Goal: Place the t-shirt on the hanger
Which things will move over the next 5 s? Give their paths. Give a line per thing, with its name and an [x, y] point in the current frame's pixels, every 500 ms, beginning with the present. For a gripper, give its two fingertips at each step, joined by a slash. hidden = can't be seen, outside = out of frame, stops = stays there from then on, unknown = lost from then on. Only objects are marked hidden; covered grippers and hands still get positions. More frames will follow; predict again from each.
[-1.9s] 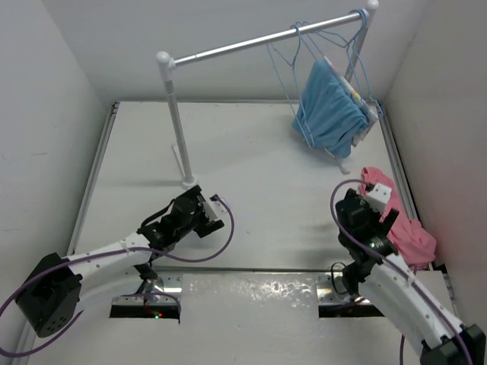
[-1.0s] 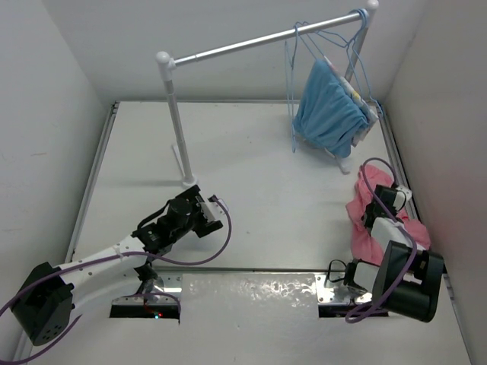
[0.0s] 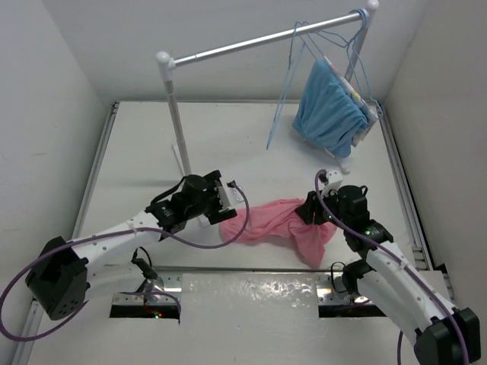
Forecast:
pink t-shirt: [285, 227] [285, 227] [287, 227] [283, 225] [263, 216] [250, 213] [249, 220] [247, 221] [248, 219] [251, 213] [258, 203]
robot's left gripper: [219, 183]/[229, 209] [235, 213]/[235, 235] [233, 233]/[232, 244] [235, 225]/[235, 227] [237, 182]/[237, 184] [228, 166]/[229, 168] [241, 174]/[242, 176] [245, 164]/[246, 166] [240, 159]/[241, 161] [235, 152]/[236, 153] [221, 145]/[222, 146]
robot's right gripper: [296, 209]/[307, 205] [312, 206]/[323, 204] [285, 229]/[295, 222] [275, 241]/[285, 229] [273, 226]/[287, 209] [274, 230]/[286, 212] [259, 213]/[274, 196] [241, 194]/[259, 185] [240, 166]/[253, 163] [237, 166]/[250, 165] [257, 178]/[264, 178]

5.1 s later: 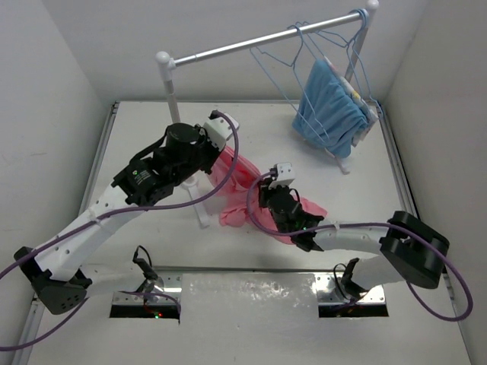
pink t-shirt: [260, 200] [263, 216] [265, 235] stops
blue wire hanger: [291, 86] [291, 85] [291, 84] [292, 83] [291, 82] [290, 82] [289, 82] [293, 77] [290, 95] [304, 139] [305, 173]
robot's left gripper: [218, 144]/[219, 146] [200, 155]/[201, 156] [232, 194]/[232, 195] [234, 198]/[237, 204] [233, 191]/[237, 200] [230, 189]/[235, 198] [226, 190]/[231, 200] [224, 186]/[229, 197] [224, 186]/[229, 197] [234, 197]/[238, 208] [236, 201]/[237, 202]
robot's right gripper: [260, 181]/[262, 181] [263, 202]/[264, 201] [287, 218]/[288, 218] [291, 218]/[308, 212] [290, 199]/[310, 183] [284, 81]/[317, 63] [291, 80]/[304, 72] [298, 89]/[299, 88] [312, 86]/[313, 85] [308, 154]/[310, 153] [324, 183]/[325, 183]

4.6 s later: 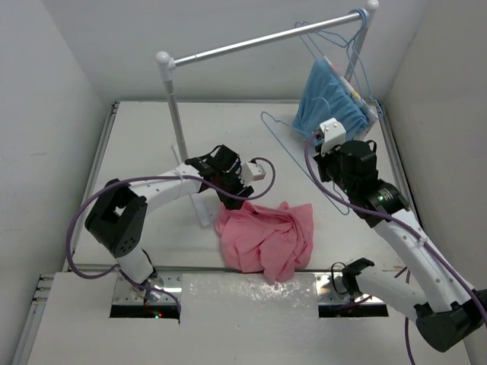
pink t-shirt: [266, 239] [265, 238] [265, 237] [264, 236] [262, 234] [262, 235] [263, 238] [263, 238] [262, 237] [260, 234] [255, 224]
blue wire hanger: [309, 152] [304, 181] [298, 210] [289, 217] [279, 215] [271, 214] [271, 223] [270, 223] [269, 221] [266, 209] [251, 179]
robot's left gripper: [235, 197]/[241, 208] [236, 197]/[236, 198] [235, 191]/[236, 192] [239, 190]/[240, 191] [244, 185]/[244, 187] [264, 212]/[264, 213] [242, 193]/[243, 209] [238, 197]/[239, 220] [253, 202]/[253, 212] [253, 206]/[253, 207] [239, 179]/[240, 181]
robot's right gripper: [317, 157]/[318, 157] [322, 195]/[323, 195] [311, 224]/[312, 223] [296, 216]/[297, 216] [281, 220]/[281, 219] [273, 214]/[274, 213] [275, 223]/[276, 223] [274, 222]/[275, 221] [274, 223]/[275, 222] [278, 210]/[279, 209] [280, 186]/[304, 173]

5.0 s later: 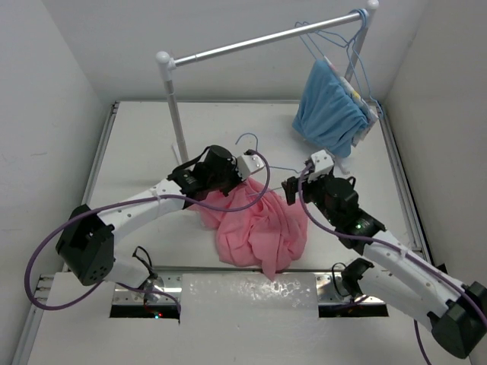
pink t-shirt: [254, 224] [254, 224] [253, 224] [255, 221] [263, 217] [266, 217] [263, 215] [260, 214] [260, 214] [258, 215] [256, 214]
blue wire hanger: [250, 177] [248, 177] [248, 176] [249, 178] [252, 184] [253, 189] [249, 189] [249, 190] [251, 195] [257, 202] [260, 198]
robot's left gripper: [238, 178]/[239, 180] [235, 179]/[236, 180] [234, 178]/[236, 180] [233, 177]/[234, 178] [233, 186]/[233, 187] [230, 187]/[231, 188] [226, 188]/[226, 190] [228, 188]/[229, 189] [233, 194]/[233, 196] [238, 199]/[238, 201] [253, 196]/[253, 198]
robot's right gripper: [282, 182]/[308, 171] [271, 194]/[282, 191] [254, 204]/[265, 203] [273, 205]/[274, 206] [299, 190]/[300, 190] [299, 191]/[301, 192] [314, 193]/[335, 196] [291, 187]/[310, 174] [255, 200]/[264, 181] [260, 202]/[261, 201] [265, 193]/[266, 192]

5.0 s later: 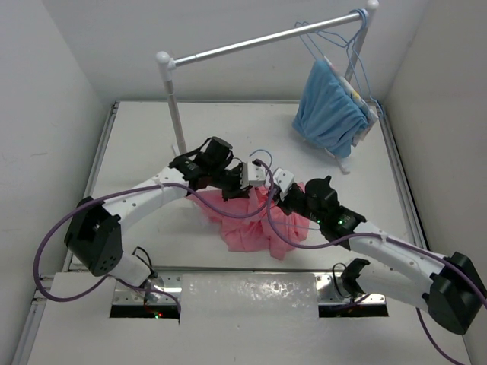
pink t-shirt: [256, 214] [254, 214] [252, 213] [250, 212] [254, 209] [263, 206] [269, 205] [271, 205] [270, 207] [269, 207] [266, 209]
blue wire hanger: [260, 198] [253, 197] [245, 186] [240, 180] [242, 184] [245, 190] [250, 194] [258, 193] [259, 194] [259, 197] [258, 193]
robot's left gripper: [251, 196]/[251, 198] [253, 195]/[253, 197] [238, 178]/[239, 179] [237, 176]/[238, 177] [237, 177]/[238, 178] [232, 189]/[232, 190] [224, 186]/[225, 187] [239, 191]/[239, 192] [246, 190]/[247, 192] [247, 194]/[248, 196] [250, 194]/[251, 196]
robot's right gripper: [266, 193]/[267, 192] [262, 193]/[276, 176] [284, 178]/[306, 172] [267, 201]/[282, 198] [275, 196]/[277, 196] [303, 188]/[304, 188] [308, 184]/[309, 184] [301, 184]/[303, 184] [288, 191]/[309, 177] [279, 192]/[290, 179] [262, 196]/[268, 186]

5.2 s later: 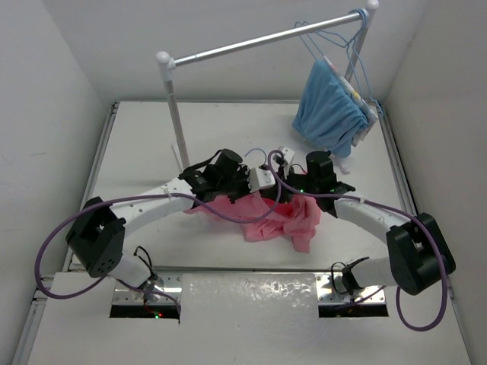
pink t-shirt: [265, 210] [271, 215] [282, 216] [289, 214] [286, 213] [285, 213] [289, 212] [293, 209] [289, 208] [286, 209] [289, 212]
blue wire hanger: [257, 191] [268, 193] [279, 192] [287, 188] [287, 189] [289, 191] [293, 187] [296, 180] [290, 177] [283, 175] [282, 177]
robot's left gripper: [251, 191]/[251, 192] [255, 190]/[255, 191] [233, 172]/[236, 187] [220, 169]/[225, 183] [221, 169]/[221, 170] [208, 170]/[209, 171] [205, 172]/[206, 173] [207, 163]/[211, 169] [258, 154]/[261, 165] [271, 155]/[272, 165] [271, 170]/[271, 171]
robot's right gripper: [262, 193]/[263, 191] [273, 193]/[273, 192] [287, 191]/[288, 190] [292, 187]/[293, 186] [292, 191]/[293, 190] [294, 191]/[295, 190] [300, 188]/[301, 187] [303, 180]/[304, 179] [294, 177]/[295, 176] [285, 176]/[286, 175] [283, 176]/[284, 175]

